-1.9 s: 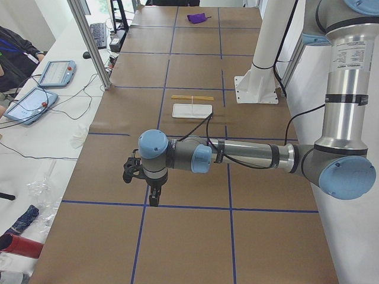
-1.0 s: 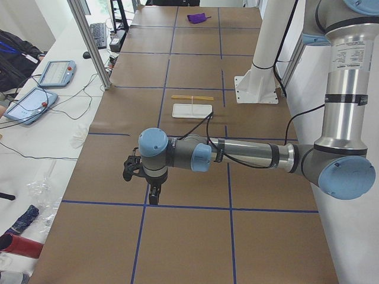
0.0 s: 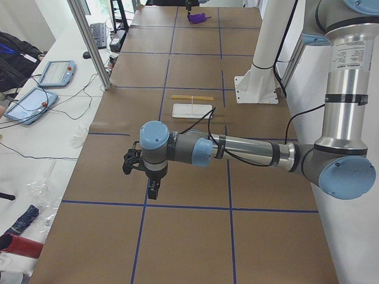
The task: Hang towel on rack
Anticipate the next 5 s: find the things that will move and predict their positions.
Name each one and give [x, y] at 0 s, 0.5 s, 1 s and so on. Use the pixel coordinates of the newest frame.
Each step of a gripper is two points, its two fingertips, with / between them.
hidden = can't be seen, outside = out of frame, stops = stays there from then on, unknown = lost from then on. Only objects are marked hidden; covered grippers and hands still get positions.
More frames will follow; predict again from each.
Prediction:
purple towel: [197, 18] [197, 18] [197, 18] [195, 18] [193, 17] [191, 16] [179, 11] [165, 7] [161, 19] [165, 29] [171, 40]
robot's left gripper: [155, 196]/[160, 175] [154, 193]/[160, 173] [154, 193]/[160, 172] [154, 192]/[159, 172] [154, 191]/[159, 171] [153, 188]/[159, 168] [150, 183]/[156, 164] [135, 164]/[143, 146] [128, 147]/[136, 130] [131, 114]/[135, 97] [144, 82]/[144, 65]
robot's right gripper: [189, 15]/[188, 10] [194, 18]/[192, 13] [197, 20]/[195, 15] [198, 21]/[196, 16] [197, 20]/[196, 19] [193, 18]/[192, 18] [181, 10]/[181, 9] [166, 8]/[165, 7] [157, 20]/[157, 19] [160, 31]/[159, 30] [173, 42]/[172, 41]

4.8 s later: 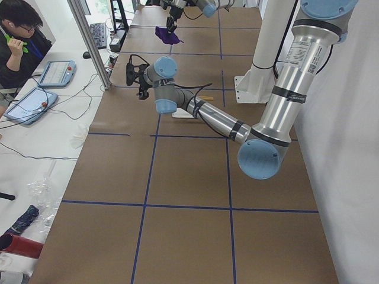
purple towel: [168, 36] [177, 45] [184, 51] hidden [184, 49] [184, 49] [184, 49] [183, 49] [181, 52] [180, 54] [180, 55]
robot's left gripper: [138, 94]/[139, 76] [152, 71]/[151, 54] [167, 59]/[169, 44] [176, 55]/[180, 41] [179, 52]/[183, 39] [179, 51]/[183, 40] [181, 50]/[184, 41] [184, 47]/[185, 46] stops
robot's right gripper: [168, 37]/[167, 36] [179, 49]/[178, 48] [183, 52]/[182, 51] [184, 52]/[183, 51] [185, 53]/[184, 52] [186, 52]/[185, 51] [186, 52]/[185, 51] [186, 52]/[185, 51] [189, 52]/[185, 49] [192, 51]/[185, 45] [195, 47]/[188, 42]

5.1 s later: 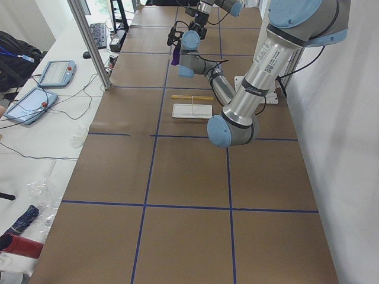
purple towel: [179, 56] [182, 58] [184, 61] [187, 66] [191, 71] [195, 76] [196, 79] [194, 80] [194, 83] [194, 87] [194, 90]
robot's left gripper: [185, 47]/[185, 46] [184, 51]/[184, 50] [185, 52]/[185, 51] [191, 57]/[192, 56] [194, 63]/[194, 63] [198, 70]/[198, 70] [199, 71]/[199, 70] [196, 72]/[197, 72] [197, 73]/[197, 73] [197, 75]/[197, 75] [194, 82]/[195, 82]
robot's right gripper: [196, 46]/[189, 40] [199, 32]/[193, 27] [194, 24]/[189, 18] stops

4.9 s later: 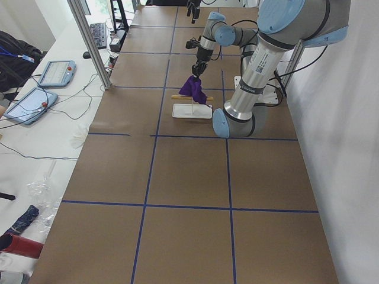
robot's left gripper: [195, 81]/[195, 81] [194, 86]/[194, 86] [193, 88]/[194, 88] [193, 90]/[194, 89] [188, 88]/[195, 85] [177, 85]/[186, 83] [158, 83]/[169, 80] [148, 111]/[160, 102] [151, 164]/[161, 148] [159, 202]/[167, 182] [160, 206]/[166, 186]
robot's right gripper: [193, 24]/[189, 17] [193, 24]/[189, 17] [193, 24]/[189, 17] [193, 24]/[189, 17] [194, 24]/[190, 18] [192, 21]/[190, 14] [186, 8]/[182, 1] [187, 0]/outside [189, 1]/outside outside outside

